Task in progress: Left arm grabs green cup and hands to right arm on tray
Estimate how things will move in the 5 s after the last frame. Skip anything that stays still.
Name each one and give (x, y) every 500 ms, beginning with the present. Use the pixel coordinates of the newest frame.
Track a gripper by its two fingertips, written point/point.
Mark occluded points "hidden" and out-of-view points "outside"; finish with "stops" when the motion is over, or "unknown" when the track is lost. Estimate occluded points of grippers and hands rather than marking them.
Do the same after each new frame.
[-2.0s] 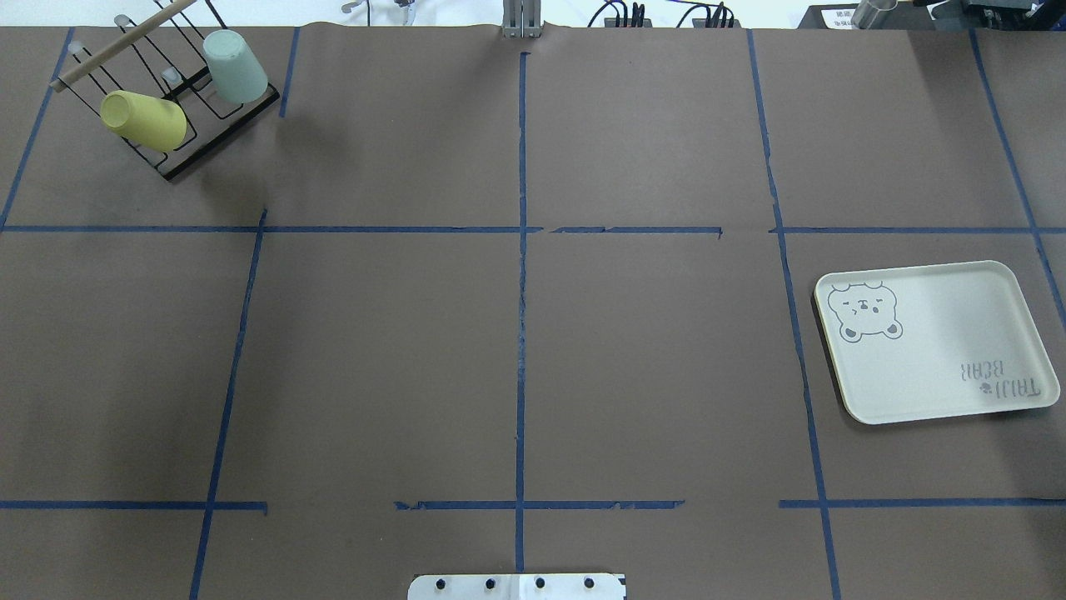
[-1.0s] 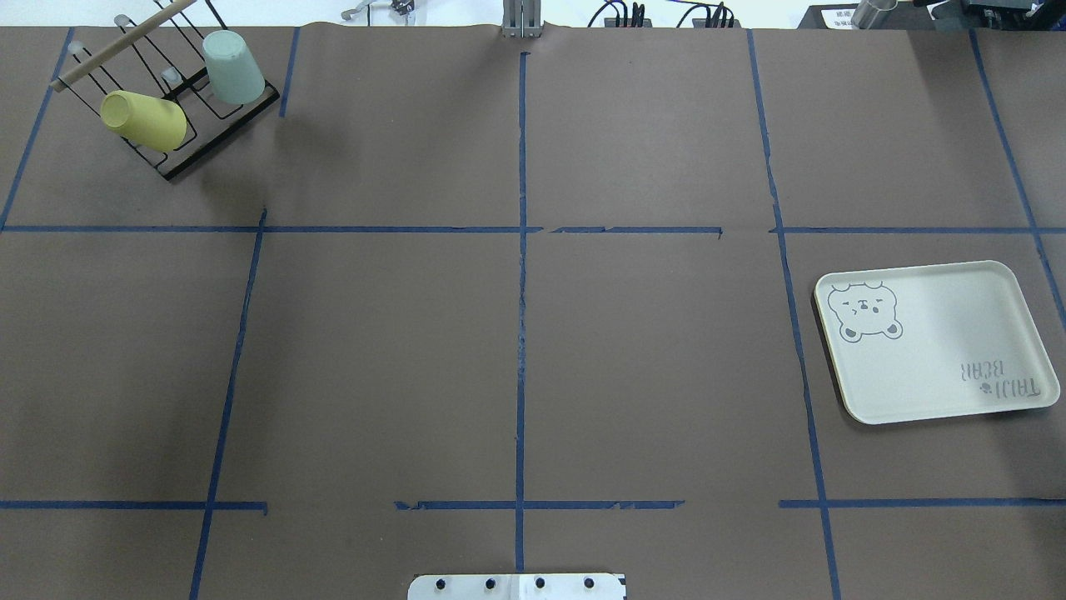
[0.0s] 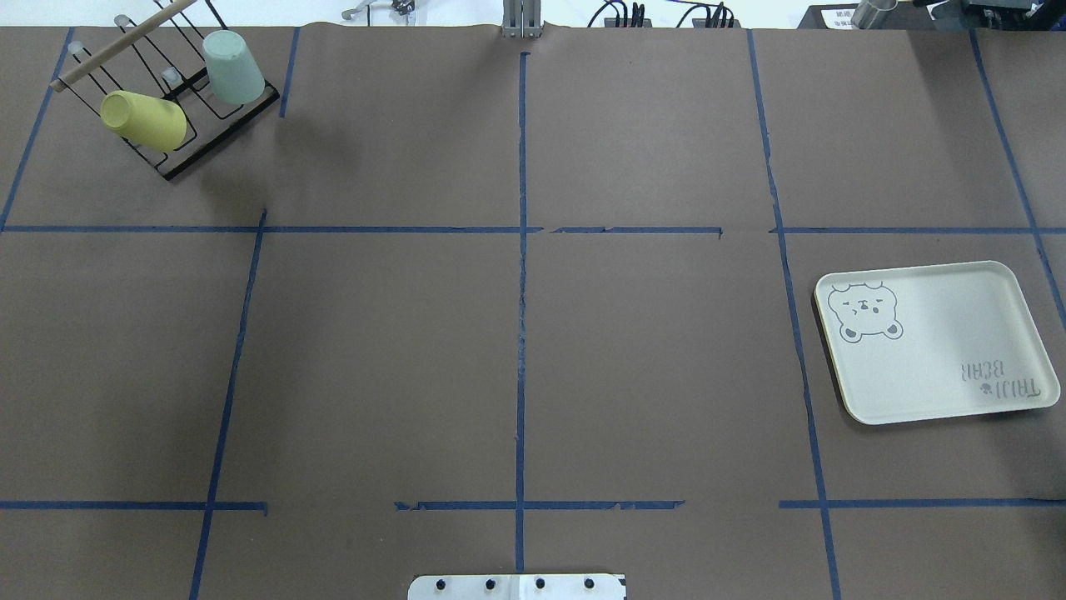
pale green cup: (235, 65) (235, 65) (235, 65) (235, 65) (235, 65) (235, 65) (235, 65) (232, 66) (239, 62) (237, 33) (283, 69)
robot's left gripper: outside outside/(45, 114) (103, 59)/(173, 59) (182, 28)/(248, 31) (202, 28)/(266, 33) (197, 34)/(259, 37) (197, 43)/(258, 46) (195, 55)/(254, 57) (214, 54)/(257, 53) (191, 2)/outside (252, 65)/(301, 47)
robot's right gripper: outside outside outside outside outside outside outside outside outside outside (1020, 283)/outside

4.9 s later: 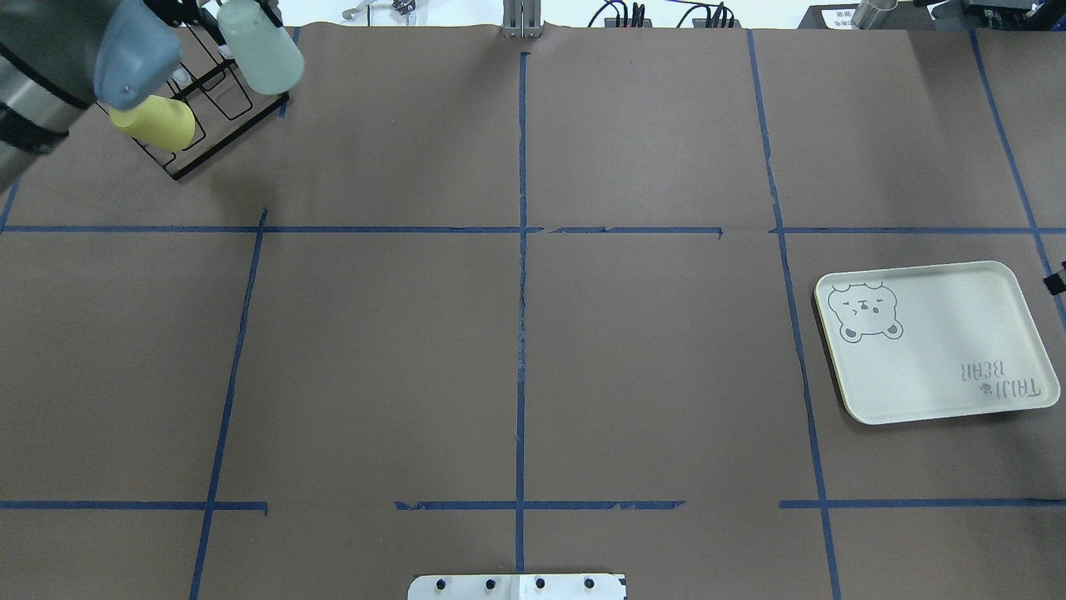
pale green cup: (261, 45) (381, 174) (482, 253) (526, 283) (574, 329) (586, 334) (603, 338) (613, 339) (604, 328) (602, 323) (629, 284)
robot's left gripper: (232, 43)/(282, 27) (359, 179)/(403, 154) (456, 261)/(490, 223) (498, 291)/(522, 247) (554, 350)/(562, 301) (564, 353)/(567, 300) (580, 359)/(582, 305) (589, 359)/(591, 305) (585, 352)/(585, 291) (569, 342)/(565, 263) (475, 245)/(456, 162)
robot's right gripper: (1050, 288)/outside (899, 264)/(956, 261) (792, 246)/(842, 261) (748, 253)/(778, 286) (684, 233)/(697, 288) (661, 241)/(661, 304) (639, 243)/(639, 307) (616, 266)/(618, 315) (603, 292)/(604, 304) (602, 301)/(602, 303) (621, 276)/(621, 278)

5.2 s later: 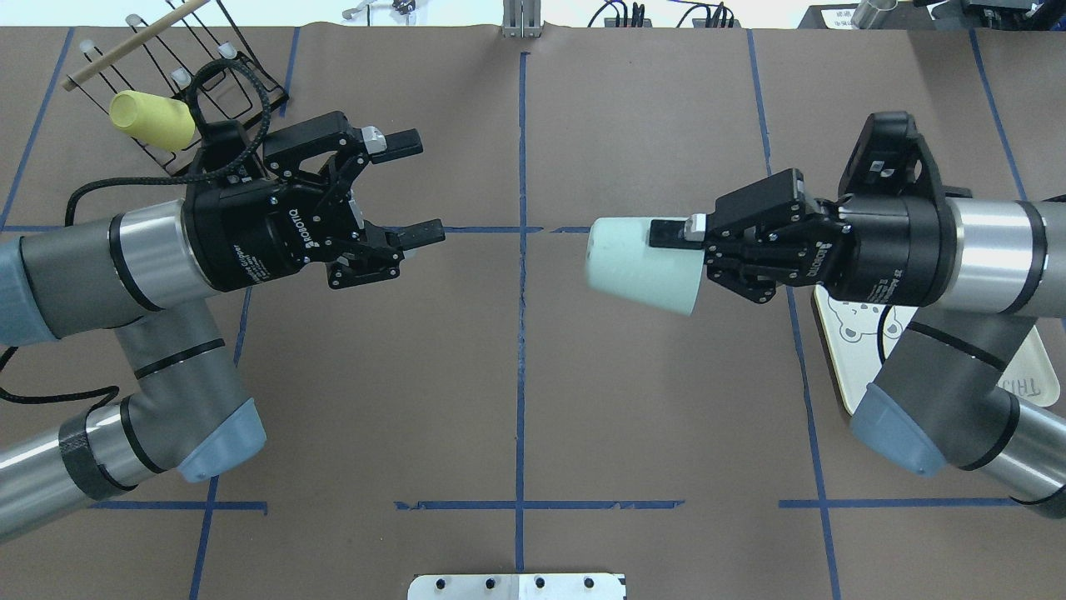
pale green cup: (645, 263) (733, 211) (834, 192) (904, 212) (950, 270) (955, 309) (964, 321) stops
robot's left gripper: (446, 226)/(426, 145) (407, 187)/(411, 116) (341, 203)/(388, 155) (222, 194)/(289, 170) (126, 228)/(203, 219) (116, 234)/(194, 225) (117, 233)/(195, 225) (120, 231)/(198, 223) (121, 230)/(199, 222) (93, 233)/(173, 225) outside/(33, 269)
robot's right gripper: (650, 235)/(650, 238) (738, 184)/(738, 186) (829, 163)/(829, 165) (884, 197)/(886, 198) (919, 273)/(921, 272) (925, 310)/(927, 310) (938, 323)/(940, 322) (937, 328)/(941, 327) (918, 323)/(959, 314) (994, 287)/(1064, 280) outside

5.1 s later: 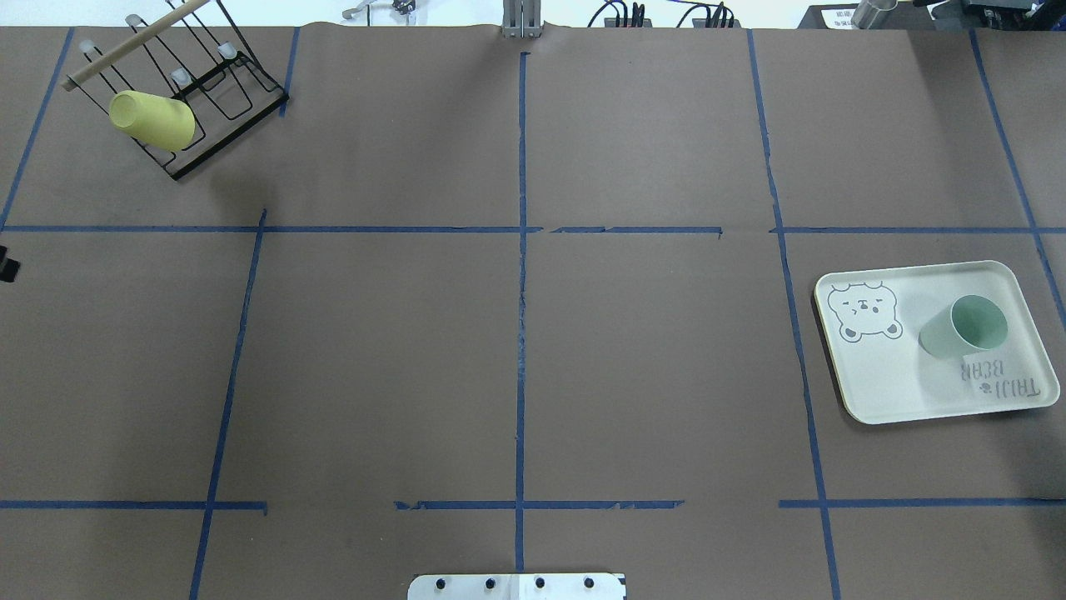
robot's left gripper: outside/(9, 273) outside outside outside outside outside outside outside stops

